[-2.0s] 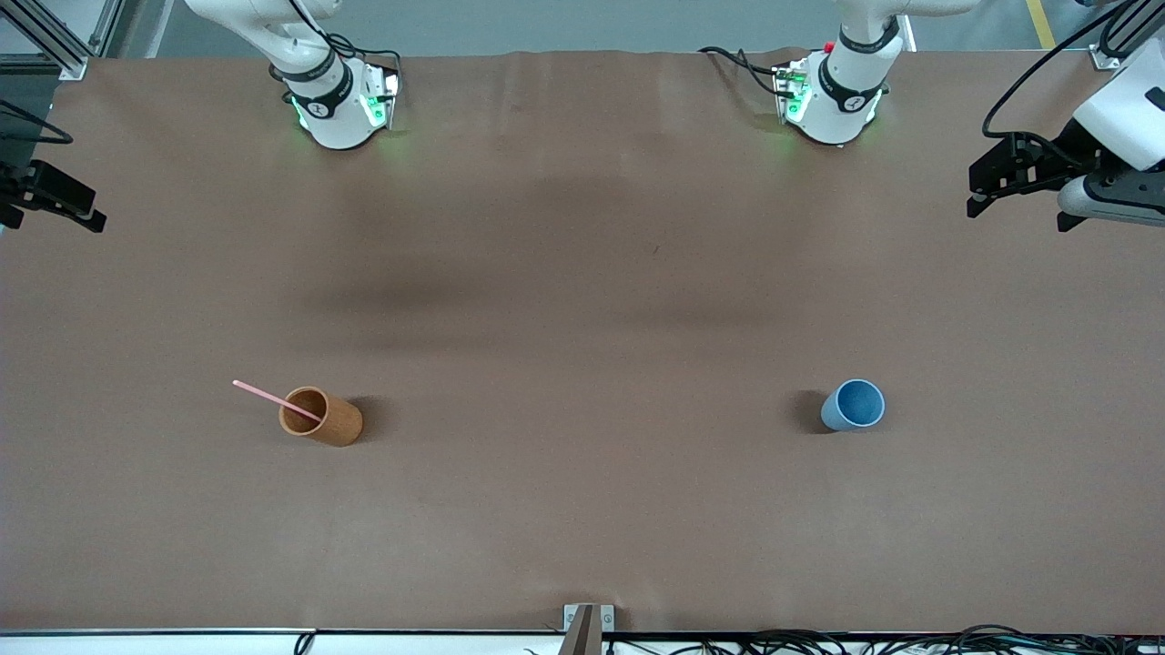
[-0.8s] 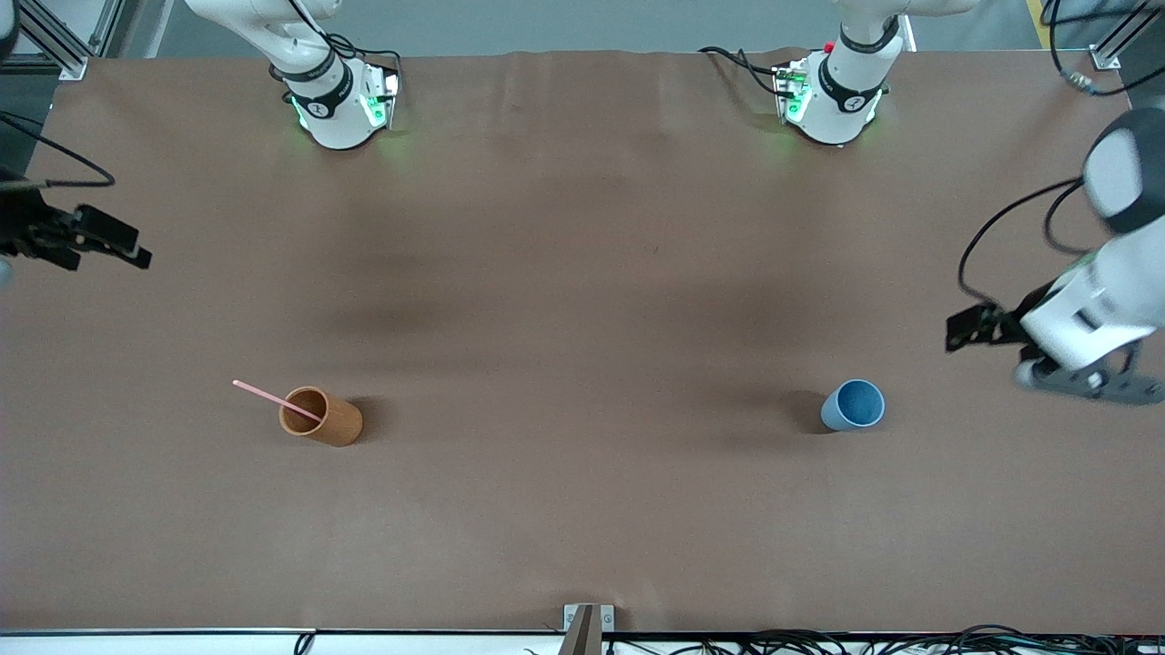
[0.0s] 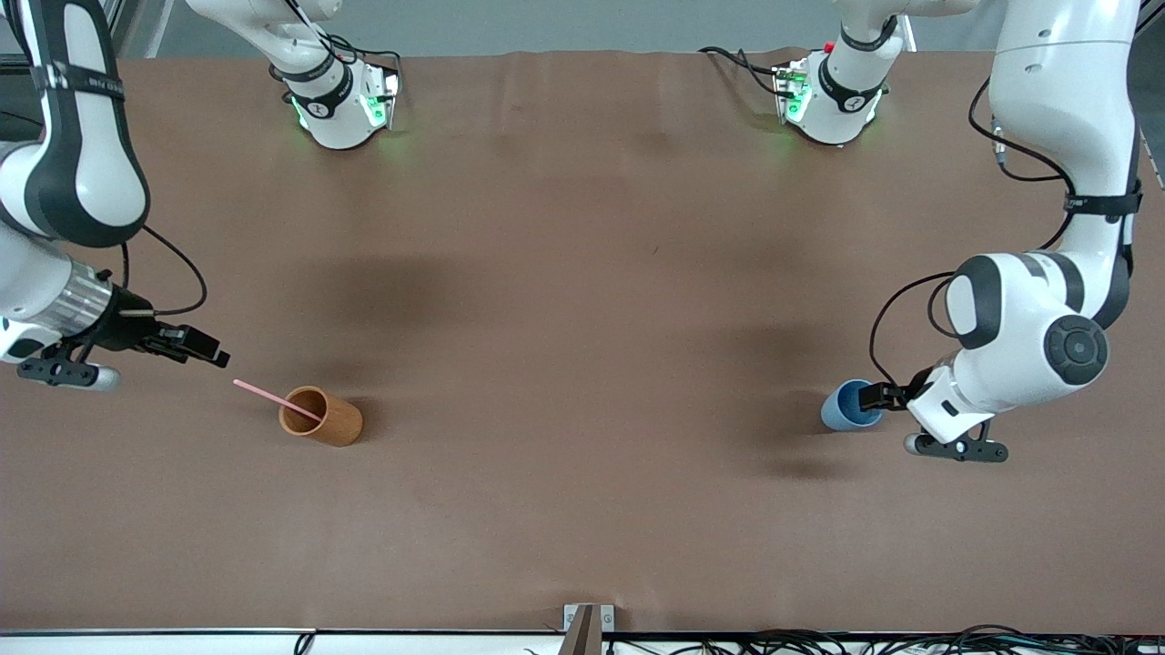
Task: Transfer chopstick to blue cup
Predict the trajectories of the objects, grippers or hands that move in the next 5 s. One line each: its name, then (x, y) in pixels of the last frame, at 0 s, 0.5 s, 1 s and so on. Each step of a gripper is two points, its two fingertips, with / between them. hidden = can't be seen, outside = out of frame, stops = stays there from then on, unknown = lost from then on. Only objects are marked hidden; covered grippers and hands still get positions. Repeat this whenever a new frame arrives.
pink chopstick: (289, 408) (289, 408) (291, 408) (293, 408) (293, 408) (285, 383) (282, 334) (386, 305) (544, 293) (609, 321) (629, 322)
blue cup: (852, 406) (852, 406) (850, 411) (829, 411) (719, 381) (652, 369) (627, 362) stops
robot's left gripper: (863, 408)/(915, 413) (865, 414)/(892, 416) (871, 415)/(874, 415) (856, 415)/(859, 415) (738, 377)/(741, 377) (665, 359)/(667, 358) (641, 351)/(643, 351) (627, 360)/(661, 350) (711, 370)/(769, 360) (872, 367)/(939, 372) (974, 289)/(1051, 302)
robot's right gripper: (185, 357)/(224, 361) (225, 381)/(242, 385) (235, 385)/(246, 388) (245, 387)/(252, 389) (247, 388)/(250, 389) (249, 375)/(252, 375) (212, 300)/(218, 301) (359, 267)/(365, 269) (516, 248)/(522, 249) (596, 283)/(602, 283) (621, 280)/(627, 280)

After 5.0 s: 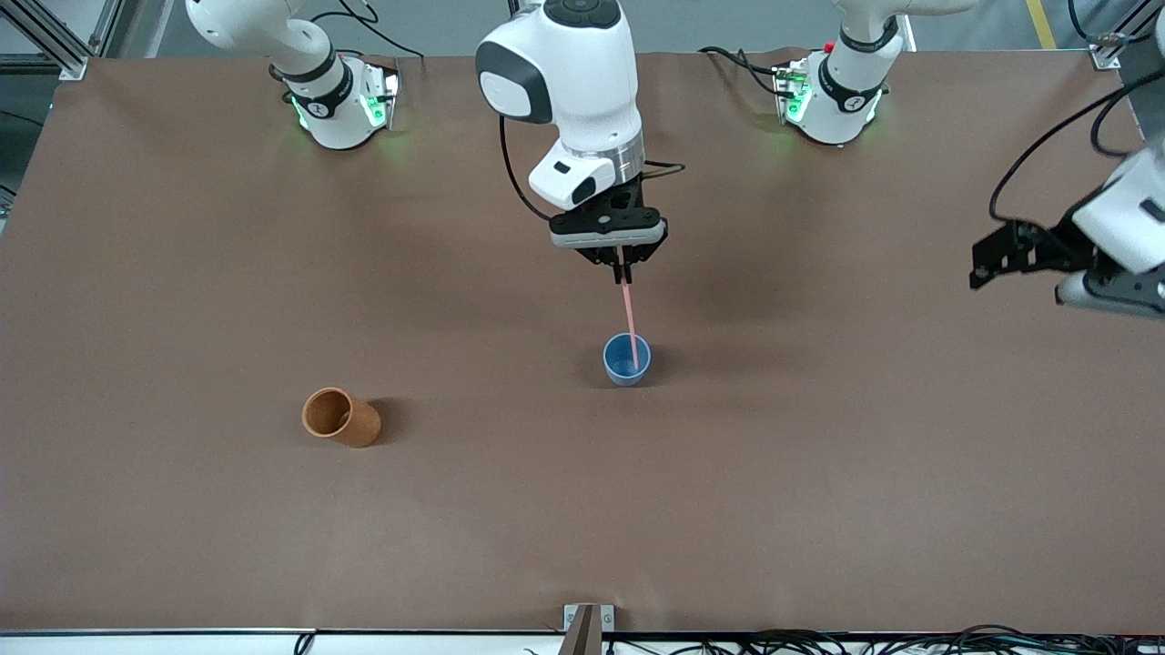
robot's left gripper: (974, 283)/(1052, 297) (949, 230)/(1032, 243) (952, 235)/(1034, 247) (955, 234)/(1036, 249) (953, 239)/(1034, 253) (950, 244)/(1030, 259) (960, 246)/(1040, 259) stops
robot's right gripper: (621, 280)/(628, 279) (617, 272)/(623, 271) (629, 291)/(635, 291) (611, 305)/(645, 301) (506, 306)/(573, 309) (344, 296)/(415, 305) (244, 268)/(312, 283) (140, 273)/(207, 283) (48, 271)/(120, 281) (18, 217)/(98, 226) (21, 219)/(101, 228)

